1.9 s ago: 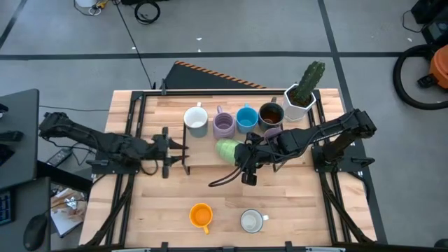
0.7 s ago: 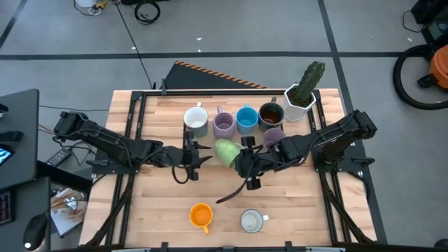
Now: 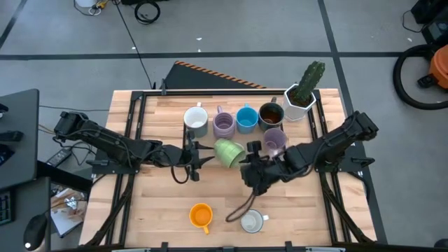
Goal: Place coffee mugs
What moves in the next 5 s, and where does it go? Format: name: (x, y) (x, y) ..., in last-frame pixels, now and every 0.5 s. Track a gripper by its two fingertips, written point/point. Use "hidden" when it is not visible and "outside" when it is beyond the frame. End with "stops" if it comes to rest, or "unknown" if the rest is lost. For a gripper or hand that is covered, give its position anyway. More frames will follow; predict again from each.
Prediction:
green mug: (230, 153) (229, 153) (224, 150) (223, 151) (227, 160) (232, 155) (239, 152) stops
robot's left gripper: (214, 148)/(215, 156) (214, 149)/(215, 157) (211, 152)/(212, 160) (210, 153)/(211, 161) (207, 156)/(208, 164) (207, 156)/(208, 164) (209, 156)/(209, 164) (214, 157)/(214, 165) (213, 162)/(213, 170) stops
robot's right gripper: (241, 170)/(240, 162) (237, 161)/(236, 154) (230, 151)/(229, 146) (228, 152)/(228, 150) (230, 158)/(229, 156) (235, 145)/(235, 143) (237, 143)/(237, 141) (238, 141)/(238, 139) stops

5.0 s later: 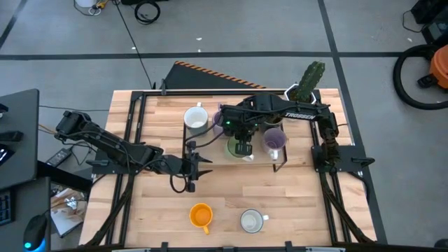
robot's left gripper: (213, 162)/(213, 170) (213, 162)/(213, 170) (213, 162)/(213, 170) (215, 157)/(215, 165) (217, 152)/(218, 160) (218, 149)/(219, 157) (221, 146)/(223, 153) stops
robot's right gripper: (238, 139)/(239, 138) (238, 141)/(238, 136) (240, 136)/(241, 128) (248, 145)/(249, 136) (251, 158)/(251, 148) (248, 162)/(247, 154) (252, 164)/(250, 156) (248, 164)/(246, 156) (244, 164)/(242, 156) (240, 165)/(239, 156) (236, 164)/(236, 155)

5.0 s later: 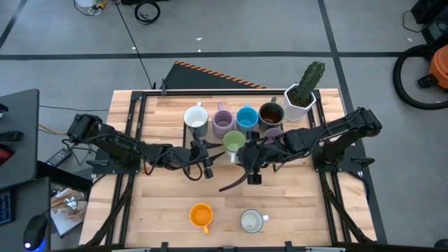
robot's left gripper: (222, 145)/(225, 152) (223, 145)/(225, 152) (223, 145)/(225, 153) (225, 145)/(227, 153) (225, 145)/(227, 152) (219, 148)/(221, 155) (214, 151)/(215, 159) stops
robot's right gripper: (236, 164)/(236, 155) (240, 163)/(240, 154) (245, 161)/(245, 152) (247, 155)/(247, 146) (242, 153)/(241, 145) (230, 149)/(230, 138) (228, 150)/(229, 137) (230, 153)/(232, 141) (237, 154)/(238, 142) (241, 151)/(242, 140) (242, 153)/(243, 142)

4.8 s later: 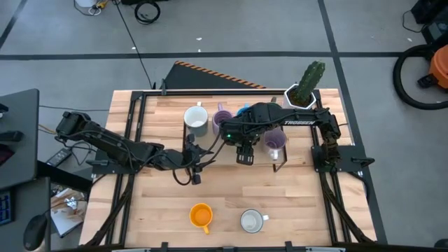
robot's left gripper: (214, 153)/(215, 161) (218, 155)/(219, 162) (220, 150)/(221, 157) (223, 148)/(225, 155) (224, 144)/(226, 151) (227, 144)/(229, 152) (231, 146)/(232, 153) (232, 145)/(233, 152) (232, 146)/(234, 153) (236, 147)/(237, 154) (236, 147)/(237, 154)
robot's right gripper: (242, 152)/(243, 142) (242, 153)/(242, 140) (244, 150)/(243, 135) (251, 150)/(247, 135) (248, 151)/(245, 137) (247, 156)/(246, 142) stops

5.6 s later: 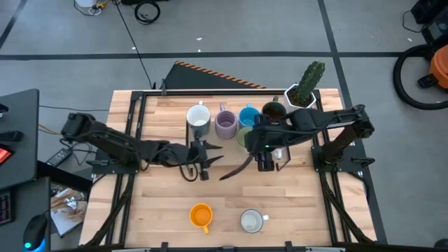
yellow mug: (201, 216) (201, 216) (201, 216) (201, 216) (201, 216) (201, 216) (201, 216) (200, 215) (199, 214) (198, 213) (195, 204)
robot's left gripper: (223, 147)/(225, 155) (207, 186)/(205, 194) (194, 200)/(194, 208) (192, 213)/(193, 221) (198, 217)/(200, 225) (199, 223)/(199, 232) (199, 221)/(198, 229) (201, 221)/(199, 229) (202, 220)/(201, 228) (200, 222)/(200, 224) (193, 218)/(192, 220)
robot's right gripper: (250, 154)/(249, 140) (256, 164)/(255, 148) (256, 179)/(255, 163) (258, 183)/(258, 167) (257, 186)/(257, 171) (259, 191)/(257, 175) stops

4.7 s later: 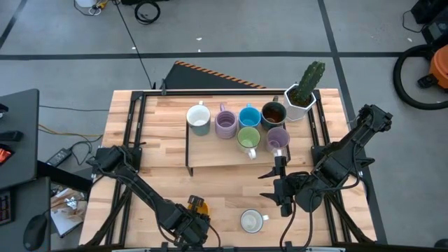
yellow mug: (198, 212) (194, 199) (192, 193) (194, 188) (197, 176) (211, 163) (219, 152) (222, 146) (222, 144) stops
robot's left gripper: (198, 221)/(197, 223) (191, 212)/(191, 213) (188, 202)/(188, 203) (190, 197)/(190, 198) (194, 184)/(193, 185) (206, 168)/(205, 170) (215, 157)/(215, 159) (218, 153)/(217, 154) (219, 152)/(217, 154) (224, 148)/(219, 156) (225, 146)/(221, 155)
robot's right gripper: (260, 194)/(258, 178) (263, 190)/(261, 174) (266, 190)/(265, 174) (263, 190)/(263, 175) (264, 186)/(263, 171) stops

